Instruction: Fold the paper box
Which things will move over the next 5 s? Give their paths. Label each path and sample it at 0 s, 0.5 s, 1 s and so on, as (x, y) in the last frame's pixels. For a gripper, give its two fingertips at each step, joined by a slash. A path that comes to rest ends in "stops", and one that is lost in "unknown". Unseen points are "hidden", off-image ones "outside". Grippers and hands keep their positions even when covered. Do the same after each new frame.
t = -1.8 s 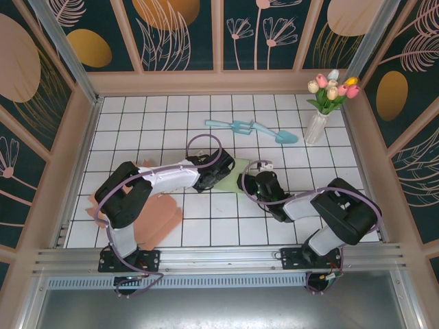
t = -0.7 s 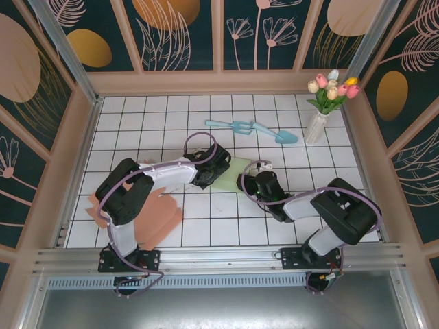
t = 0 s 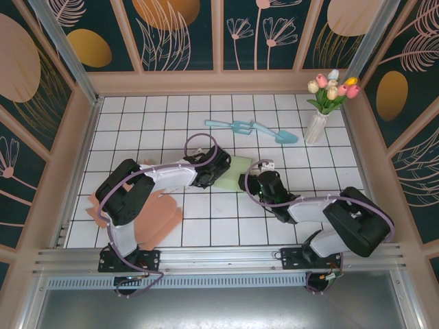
robot's right gripper: (242, 175)/(254, 176) (241, 178)/(252, 180) (238, 185)/(250, 186) (240, 190)/(249, 190) (241, 188)/(250, 188) (240, 188)/(249, 188) (242, 187)/(250, 187) (245, 182)/(254, 183) (245, 179)/(256, 179) (243, 181)/(255, 181) (243, 180)/(253, 180)

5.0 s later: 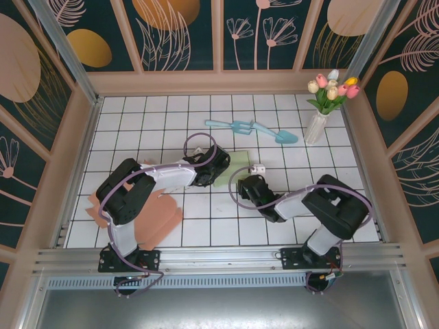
robot's left gripper: (208, 177)/(221, 164) (207, 176)/(220, 164) (206, 175)/(219, 163) (204, 176)/(218, 164) (201, 177)/(215, 165) (201, 177)/(215, 165) (201, 177)/(215, 165) (200, 176)/(214, 165) (201, 176)/(215, 165) (201, 175)/(214, 163) (196, 176)/(211, 164)
robot's right gripper: (243, 180)/(253, 180) (240, 177)/(253, 176) (244, 170)/(259, 170) (235, 184)/(247, 183) (231, 179)/(247, 178) (237, 177)/(253, 178) (232, 177)/(246, 177) (233, 173)/(246, 173) (232, 182)/(247, 182) (230, 177)/(244, 175) (223, 193)/(236, 179)

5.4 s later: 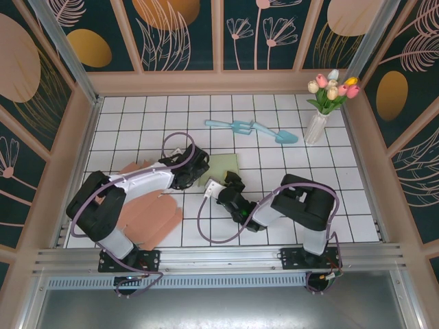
light green paper box: (219, 170) (218, 164) (218, 163) (215, 168) (211, 170) (209, 169) (209, 167) (211, 166) (213, 171) stops
robot's left gripper: (186, 179)/(201, 166) (166, 175)/(183, 166) (175, 172)/(189, 179) (187, 174)/(197, 183) (188, 171)/(197, 179) (190, 173)/(191, 173) (190, 165)/(190, 165) (184, 163)/(193, 166) (159, 167)/(172, 164) (166, 169)/(183, 161) (180, 174)/(194, 166)
robot's right gripper: (221, 182)/(227, 172) (221, 173)/(222, 172) (221, 175)/(221, 174) (219, 180)/(219, 179) (217, 182)/(217, 181) (216, 180)/(216, 180) (215, 175)/(215, 175) (218, 174)/(218, 174) (217, 182)/(220, 177) (218, 184)/(228, 173) (228, 174)/(243, 168)

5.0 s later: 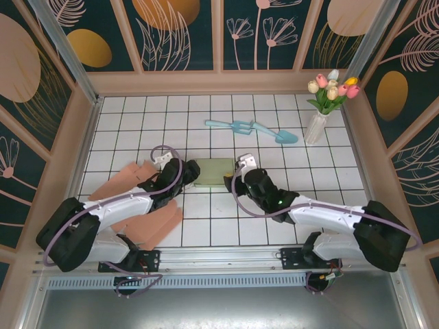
robot's left gripper: (180, 174)/(194, 165) (178, 177)/(192, 168) (182, 180)/(196, 171) (188, 182)/(200, 173) (188, 184)/(204, 170) (191, 189)/(204, 176) (190, 187)/(203, 175) (190, 187)/(201, 175) (191, 185)/(202, 174) stops
robot's right gripper: (228, 174)/(243, 168) (231, 181)/(245, 176) (230, 182)/(244, 177) stops

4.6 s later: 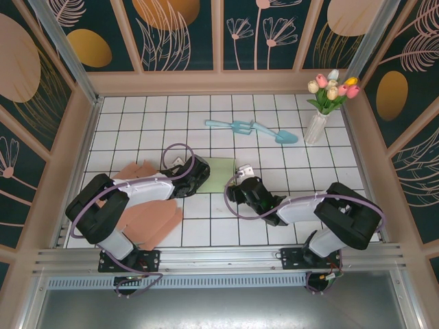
robot's right gripper: (229, 184)/(243, 179) (229, 185)/(243, 180) (231, 184)/(242, 181) (227, 191)/(238, 188) (227, 189)/(236, 187) (227, 189)/(235, 187) (227, 189)/(235, 187) (227, 188)/(235, 185) stops

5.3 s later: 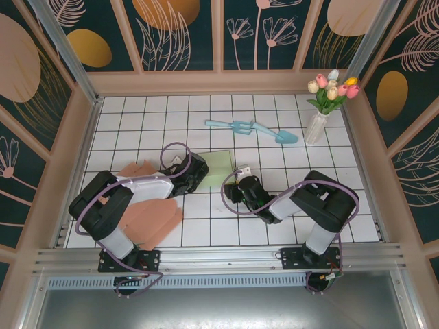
robot's left gripper: (195, 181)/(203, 170) (195, 180)/(203, 169) (195, 179)/(203, 168) (196, 178)/(204, 167) (197, 177)/(205, 167) (200, 176)/(209, 166) (190, 180)/(202, 170) (181, 159)/(193, 153) (191, 165)/(201, 158) (192, 169)/(201, 161) (192, 173)/(201, 164)
robot's right gripper: (227, 184)/(234, 182) (228, 181)/(236, 179) (227, 177)/(236, 175) (231, 176)/(239, 174) (228, 177)/(235, 176) (223, 171)/(230, 169) (231, 165)/(237, 164) (232, 175)/(233, 175) (217, 184)/(218, 184) (218, 181)/(218, 181) (221, 178)/(221, 178)

